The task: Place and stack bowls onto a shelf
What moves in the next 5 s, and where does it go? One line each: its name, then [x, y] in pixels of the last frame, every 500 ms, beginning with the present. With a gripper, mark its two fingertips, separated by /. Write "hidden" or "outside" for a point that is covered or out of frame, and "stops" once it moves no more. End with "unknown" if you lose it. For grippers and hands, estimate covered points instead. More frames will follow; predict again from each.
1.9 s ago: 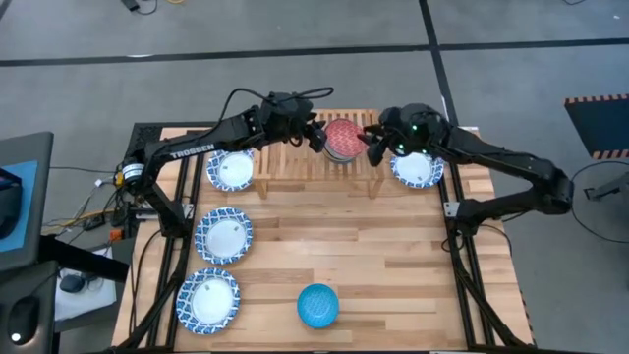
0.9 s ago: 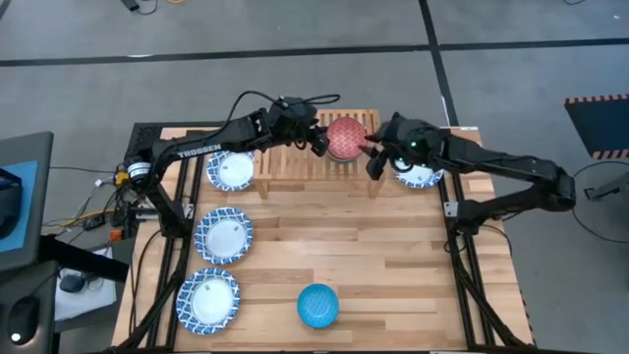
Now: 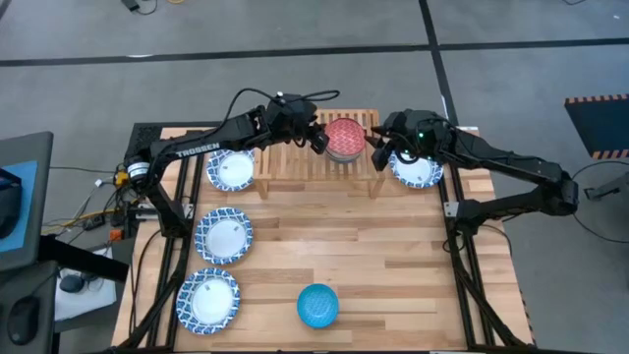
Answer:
blue bowl: [317, 306] [317, 306] [317, 306] [317, 306] [317, 306] [317, 306] [317, 306] [317, 306] [317, 306] [316, 295] [331, 249]
robot's left gripper: [319, 117]/[326, 124] [316, 122]/[323, 129] [316, 125]/[323, 131] [311, 116]/[318, 123] [328, 124]/[335, 131] [320, 120]/[327, 127] [321, 210]/[322, 221] [324, 274]/[323, 284] [320, 283]/[318, 293] [321, 277]/[321, 277] [337, 225]/[337, 225]
robot's right gripper: [363, 137]/[369, 129] [353, 155]/[358, 146] [356, 148]/[362, 139] [361, 140]/[367, 132] [362, 141]/[368, 133] [367, 141]/[373, 134] [384, 154]/[390, 149] [394, 182]/[401, 178] [390, 204]/[397, 200] [389, 209]/[397, 206] [401, 188]/[408, 185]

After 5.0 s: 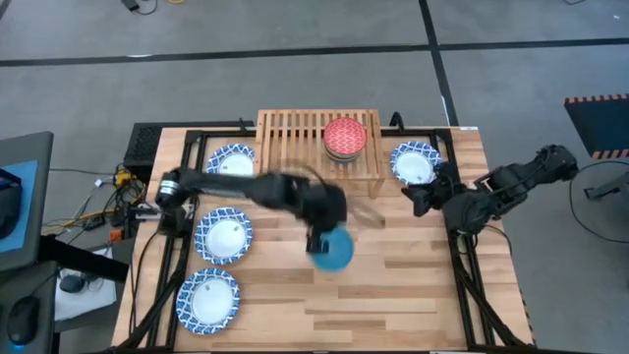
blue bowl: [331, 249] [347, 120] [344, 125] [344, 133] stops
robot's left gripper: [337, 225]/[337, 225] [338, 102]/[338, 102] [336, 111]/[336, 111] [335, 115]/[337, 117] [334, 103]/[339, 110] [341, 96]/[345, 103] [350, 146]/[352, 156] [349, 148]/[352, 158] [344, 148]/[347, 157] stops
robot's right gripper: [401, 188]/[408, 185] [405, 173]/[412, 170] [405, 167]/[413, 164] [405, 164]/[414, 161] [404, 165]/[411, 162] [393, 156]/[401, 153] [371, 114]/[376, 109] [352, 107]/[354, 103] [353, 117]/[355, 112] [351, 96]/[352, 90] [344, 110]/[346, 105]

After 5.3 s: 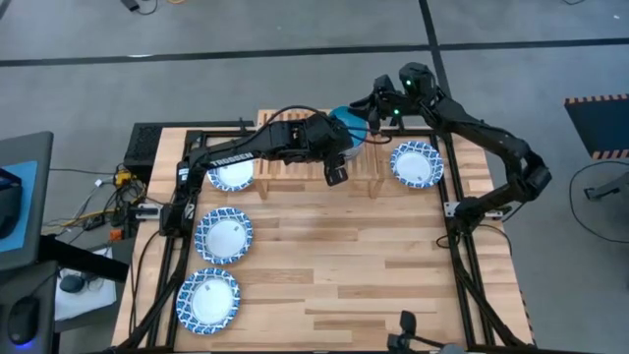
robot's left gripper: [339, 146]/[343, 155] [338, 144]/[341, 154] [337, 143]/[341, 153] [338, 143]/[341, 153] [339, 144]/[342, 152] [339, 145]/[341, 151] [342, 140]/[344, 146] [337, 133]/[339, 140] [324, 125]/[328, 132] [318, 137]/[322, 143] [317, 151]/[320, 158]
robot's right gripper: [349, 108]/[351, 104] [350, 106]/[350, 105] [353, 107]/[356, 102] [354, 113]/[357, 109] [356, 115]/[357, 113] [358, 105]/[359, 103] [361, 109]/[362, 108] [354, 118]/[355, 117] [353, 114]/[356, 112] [354, 103]/[360, 97] [373, 112]/[378, 105]

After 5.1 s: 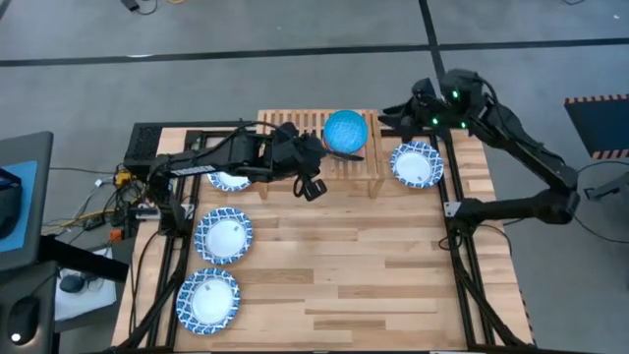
robot's left gripper: [317, 154]/[320, 160] [300, 157]/[304, 162] [279, 181]/[282, 186] [268, 184]/[273, 192] [263, 178]/[267, 187] [252, 178]/[259, 183] [240, 188]/[247, 194] [229, 182]/[236, 189] [223, 190]/[228, 197] [226, 181]/[231, 187] [227, 183]/[234, 192]
robot's right gripper: [376, 118]/[380, 111] [386, 140]/[390, 134] [371, 156]/[376, 151] [379, 179]/[386, 174] [372, 202]/[379, 199] [370, 212]/[377, 210] [377, 211]/[384, 208] [379, 203]/[386, 201] stops

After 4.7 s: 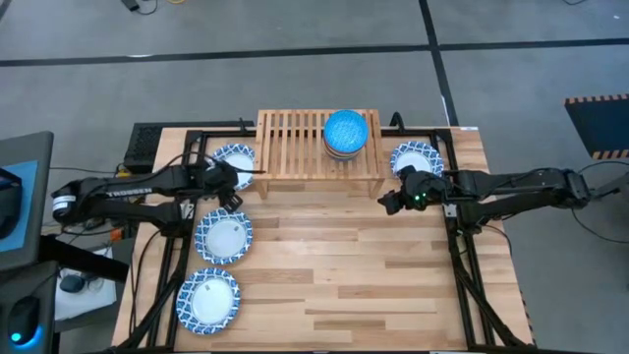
robot's left gripper: [227, 182]/[233, 188] [224, 181]/[234, 190] [232, 181]/[237, 192] [231, 183]/[237, 194] [227, 187]/[235, 196] [222, 183]/[232, 191] [221, 185]/[233, 189] [225, 186]/[236, 190] [231, 192]/[242, 196] stops
robot's right gripper: [377, 201]/[383, 199] [377, 201]/[384, 198] [377, 200]/[384, 197] [376, 198]/[383, 195] [377, 195]/[384, 193] [386, 198]/[395, 198] [395, 191]/[405, 191] [414, 185]/[424, 190] [404, 188]/[409, 197] [417, 181]/[422, 190] [413, 181]/[418, 189]

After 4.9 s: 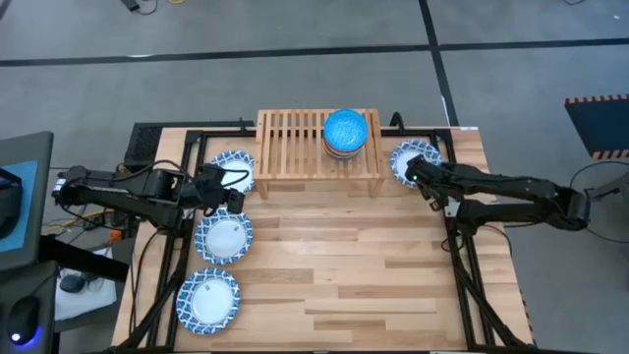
blue-rimmed white plate: [417, 163] [419, 164] [416, 162] [413, 159] [394, 147] [353, 120] [312, 93] [283, 132] [282, 145] [277, 148] [264, 132]
robot's left gripper: [235, 192]/[246, 196] [236, 191]/[247, 194] [236, 191]/[247, 195] [237, 191]/[247, 195] [237, 191]/[247, 196] [244, 188]/[253, 194] [249, 192]/[257, 199] [248, 168]/[254, 175] [248, 162]/[253, 169] [252, 161]/[252, 161] [242, 147]/[242, 147]
robot's right gripper: [415, 177]/[419, 186] [419, 186]/[425, 194] [421, 175]/[425, 184] [417, 176]/[421, 183] [423, 164]/[424, 165] [430, 90]/[430, 91] [346, 88]/[346, 88] [308, 143]/[308, 143] [311, 145]/[311, 145] [308, 152]/[309, 151] [326, 148]/[333, 143]

